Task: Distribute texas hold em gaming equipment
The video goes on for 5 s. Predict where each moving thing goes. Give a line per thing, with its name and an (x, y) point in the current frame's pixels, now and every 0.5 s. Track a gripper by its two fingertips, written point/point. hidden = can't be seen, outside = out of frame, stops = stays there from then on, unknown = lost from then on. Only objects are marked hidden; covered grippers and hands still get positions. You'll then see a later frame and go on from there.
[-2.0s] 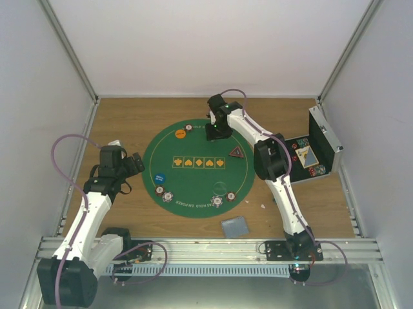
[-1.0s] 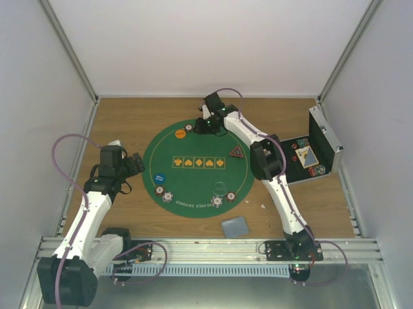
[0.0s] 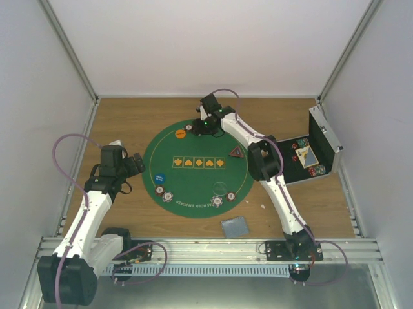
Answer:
robot's right gripper: (192, 132)/(202, 132) (188, 133)/(204, 132) (212, 134)/(231, 133) (265, 172)/(288, 179) (269, 193)/(291, 202) (272, 194)/(286, 201) (273, 196)/(284, 201) (274, 197)/(284, 201) (274, 187)/(284, 191) (246, 183)/(256, 183) (237, 188)/(246, 188)

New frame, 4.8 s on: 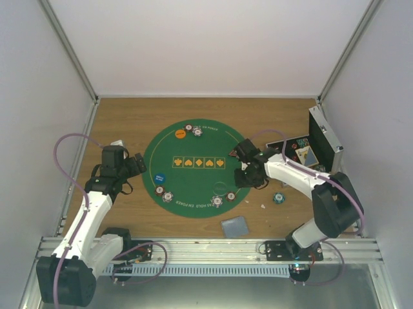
teal chip stack: (279, 198) (279, 198) (279, 198) (279, 198) (279, 198) (279, 198) (279, 198) (279, 198) (279, 195) (278, 189) hidden
robot's right gripper: (237, 185)/(246, 184) (237, 191)/(246, 190) (236, 191)/(249, 190) (250, 181)/(267, 184) (267, 194)/(288, 202) (271, 194)/(289, 201) (272, 195)/(285, 201) (273, 197)/(283, 201) (273, 197)/(283, 201) (266, 183)/(276, 186) (203, 170)/(212, 167)

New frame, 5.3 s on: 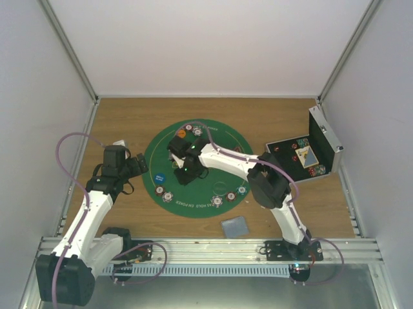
robot's right gripper: (181, 183)/(189, 178) (176, 204)/(182, 197) (174, 206)/(179, 199) (175, 208)/(180, 200) (174, 210)/(182, 198) (202, 178)/(222, 168) (264, 188)/(285, 197) (270, 194)/(289, 204) (271, 198)/(285, 205) stops

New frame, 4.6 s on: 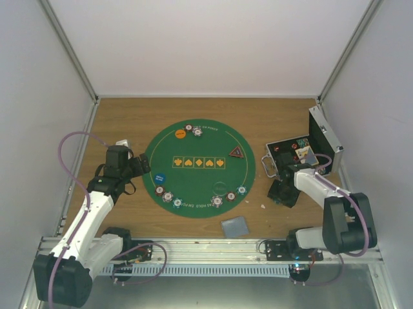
teal chip stack: (278, 198) (278, 198) (276, 196) (274, 189) hidden hidden (208, 129) (204, 126) stops
robot's right gripper: (272, 198)/(283, 204) (273, 199)/(282, 204) (270, 196)/(279, 200) (260, 177)/(269, 181) (226, 145)/(235, 146) (213, 132)/(221, 133) (204, 130)/(212, 132) (201, 125)/(207, 129) (199, 124)/(207, 128) (195, 120)/(208, 127) (211, 113)/(228, 118)

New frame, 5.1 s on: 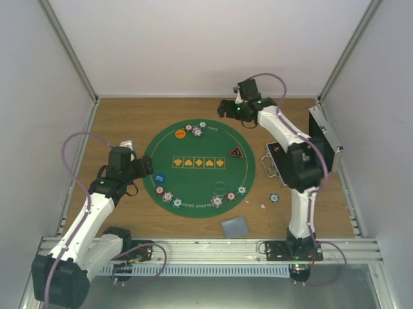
blue-backed card deck: (235, 227) (235, 227) (235, 227) (235, 227) (235, 227) (235, 227) (235, 227) (236, 227) (234, 225) (227, 216) (209, 193)
blue-backed playing card: (235, 227) (235, 227) (235, 227) (235, 227) (235, 227) (235, 227) (235, 227) (236, 227) (234, 225) (227, 216) (209, 193)
robot's left gripper: (131, 164)/(151, 159) (196, 189)/(211, 200) (228, 211)/(238, 232) (231, 219)/(239, 241) (231, 220)/(238, 242) (231, 218)/(238, 238) (232, 218)/(238, 239) (233, 222)/(238, 237) (234, 222)/(238, 237) (225, 210)/(231, 224) (201, 189)/(208, 200)
robot's right gripper: (218, 111)/(238, 115) (258, 133)/(280, 136) (267, 143)/(288, 148) (265, 145)/(286, 150) (265, 147)/(285, 152) (265, 146)/(285, 152) (265, 147)/(285, 153) (265, 148)/(286, 154) (265, 155)/(286, 161) (260, 166)/(280, 173) (238, 173)/(253, 178)

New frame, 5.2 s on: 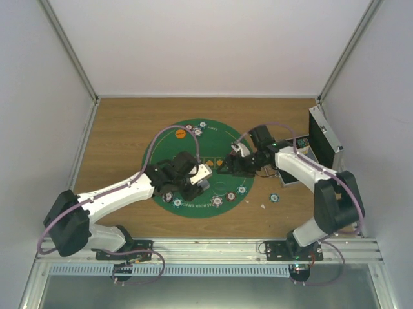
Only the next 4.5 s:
blue-backed card deck: (198, 185) (196, 184) (196, 184) (196, 184) (196, 184) (196, 184) (196, 184) (196, 184) (195, 183) (190, 178)
blue-backed playing card: (198, 185) (196, 183) (196, 183) (196, 183) (198, 182) (198, 182) (198, 182) (200, 181) (203, 178) (214, 166)
robot's left gripper: (195, 182)/(203, 193) (193, 181)/(201, 191) (193, 181)/(201, 191) (193, 181)/(200, 192) (193, 181)/(200, 192) (193, 181)/(200, 192) (192, 181)/(200, 192) (192, 181)/(200, 192) (193, 181)/(200, 191) (183, 174)/(191, 184)
robot's right gripper: (218, 172)/(233, 175) (202, 172)/(214, 173) (200, 179)/(210, 179) (201, 181)/(210, 179) (204, 177)/(211, 176) (200, 179)/(206, 178) (202, 179)/(206, 178) (204, 179)/(207, 178) (206, 177)/(206, 177) (222, 160)/(222, 160)

